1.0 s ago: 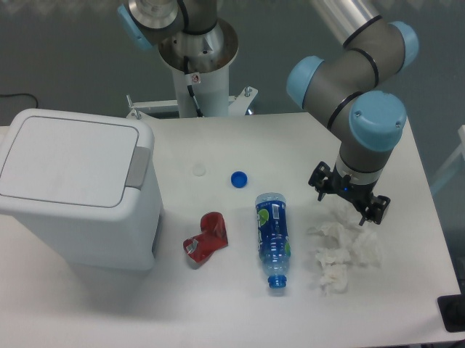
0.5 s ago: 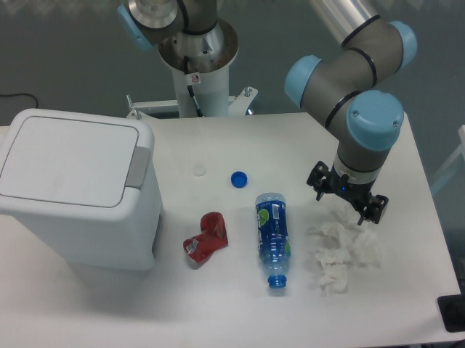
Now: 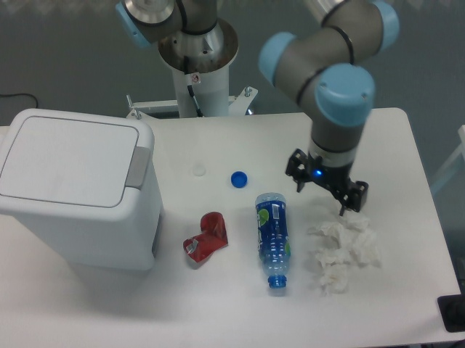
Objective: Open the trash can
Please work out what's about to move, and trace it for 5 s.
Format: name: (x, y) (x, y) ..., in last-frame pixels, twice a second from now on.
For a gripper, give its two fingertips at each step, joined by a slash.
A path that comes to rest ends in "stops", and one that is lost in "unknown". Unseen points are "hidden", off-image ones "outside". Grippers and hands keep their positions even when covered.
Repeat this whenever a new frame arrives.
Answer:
gripper: (341, 211)/(302, 189) (304, 205)/(261, 188) (250, 203)/(225, 195) (187, 171)/(187, 171) (152, 164)/(152, 164) (145, 165)/(145, 165) (146, 167)/(146, 167) (146, 168)/(146, 168) (146, 169)/(146, 169) (179, 168)/(141, 157) (275, 166)/(224, 159)

